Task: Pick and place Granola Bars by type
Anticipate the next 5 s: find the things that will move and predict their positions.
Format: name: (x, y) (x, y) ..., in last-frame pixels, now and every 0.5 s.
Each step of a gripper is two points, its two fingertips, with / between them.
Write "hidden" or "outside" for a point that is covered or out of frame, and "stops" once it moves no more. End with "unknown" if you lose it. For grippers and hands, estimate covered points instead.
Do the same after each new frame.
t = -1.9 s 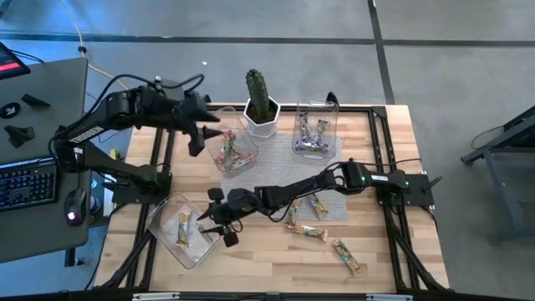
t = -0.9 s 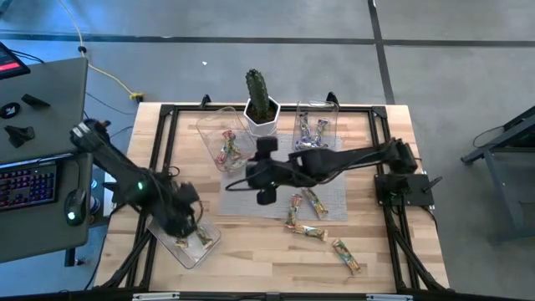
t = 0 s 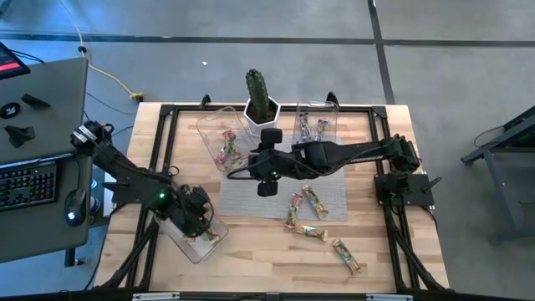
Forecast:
clear plastic container: (191, 227) (201, 217) stops
yellow granola bar: (191, 226) (200, 217) hidden hidden hidden hidden hidden hidden hidden hidden hidden
yellow granola bar: (206, 227) (217, 219) stops
yellow granola bar: (314, 201) (314, 201) hidden (314, 201) (314, 201) (314, 201) (314, 201) (314, 201) (314, 201) (313, 202) (296, 201)
robot's left gripper: (208, 210)/(208, 210) (220, 205)/(220, 205) (215, 202)/(215, 202) stops
robot's right gripper: (251, 164)/(252, 152) (280, 181)/(281, 170) (304, 207)/(305, 196) (323, 200)/(325, 191) (310, 187)/(314, 179) (313, 194)/(316, 186) (310, 193)/(313, 185) (313, 195)/(315, 187) (313, 198)/(316, 190) (309, 202)/(313, 194) (308, 202)/(309, 201)

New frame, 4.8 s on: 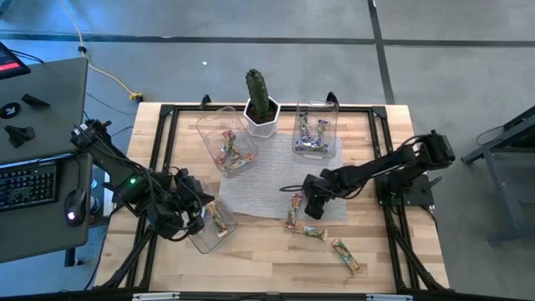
yellow granola bar: (312, 202) (273, 200) (234, 198) (215, 206) stops
robot's left gripper: (215, 197)/(215, 197) (215, 197)/(215, 197) (215, 195)/(215, 195) (210, 178)/(210, 178) stops
robot's right gripper: (309, 202)/(311, 198) (295, 196)/(295, 196) (236, 189)/(236, 188) (212, 201)/(212, 201) (216, 210)/(216, 209) (216, 213)/(214, 205) (273, 213)/(271, 203) (308, 244)/(307, 232) (309, 247)/(308, 235) (317, 238)/(316, 227) (314, 238)/(313, 228)

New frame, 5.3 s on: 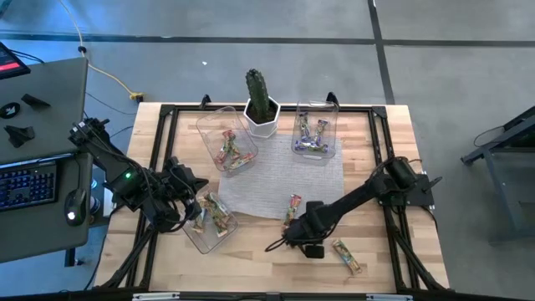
yellow granola bar: hidden (246, 217) (236, 224) (226, 231) (221, 235) stops
yellow granola bar: (346, 257) (346, 257) (346, 257) (346, 257) (346, 257) (346, 257) (346, 257) (345, 258) (345, 258) (308, 245) (262, 222)
robot's left gripper: (209, 181)/(209, 181) (208, 180)/(208, 180) (207, 178)/(207, 178) (207, 177)/(207, 177) (207, 177)/(207, 177) (207, 177)/(207, 177) (209, 167)/(209, 167) (210, 165)/(210, 165) (210, 166)/(210, 166) (210, 166)/(210, 166) (211, 172)/(211, 172)
robot's right gripper: (312, 237)/(312, 231) (260, 219)/(259, 213) (220, 212)/(219, 206) (223, 218)/(222, 211) (231, 223)/(229, 212) (293, 230)/(295, 221) (338, 264)/(345, 257) (343, 261)/(349, 255) (342, 258)/(347, 252) (307, 248)/(310, 243) (244, 209)/(244, 202)

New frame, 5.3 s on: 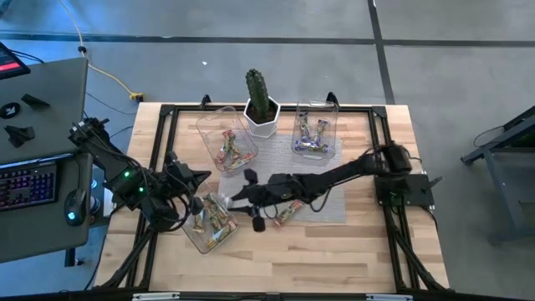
yellow granola bar: (237, 208) (222, 220) (204, 223) (205, 219) stops
red granola bar: (288, 212) (288, 212) (288, 212) (288, 212) (288, 212) (288, 212) (288, 212) (288, 212) (282, 195) (257, 168) (222, 140)
robot's left gripper: (211, 172)/(211, 172) (211, 173)/(211, 173) (211, 174)/(211, 174) (218, 177)/(218, 178) (264, 182)/(266, 190) (284, 197)/(286, 205) (283, 205)/(286, 214) (283, 208)/(286, 216) (284, 206)/(284, 207) (235, 142)/(235, 142) (220, 136)/(220, 136)
robot's right gripper: (229, 208)/(228, 202) (217, 225)/(215, 218) (217, 224)/(214, 214) (254, 197)/(253, 187) (291, 190)/(291, 179) (309, 191)/(311, 181) (312, 183)/(314, 175) (319, 181)/(321, 173) (319, 182)/(321, 174) (319, 181)/(322, 174) (320, 176)/(323, 170)

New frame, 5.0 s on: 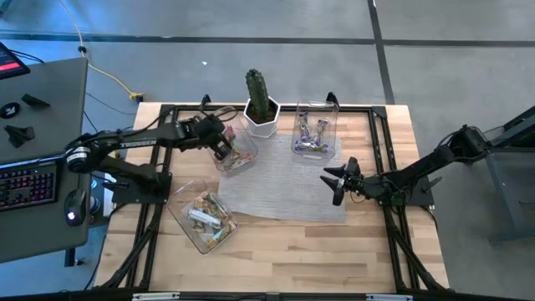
robot's left gripper: (220, 136)/(220, 136) (214, 133)/(217, 136) (207, 121)/(212, 126) (190, 146)/(192, 152) (213, 160)/(213, 167) (214, 164)/(214, 172) (215, 169)/(215, 177) stops
robot's right gripper: (320, 176)/(323, 170) (320, 174)/(324, 168) (320, 180)/(321, 172) (332, 181)/(332, 171) (339, 178)/(339, 169) stops

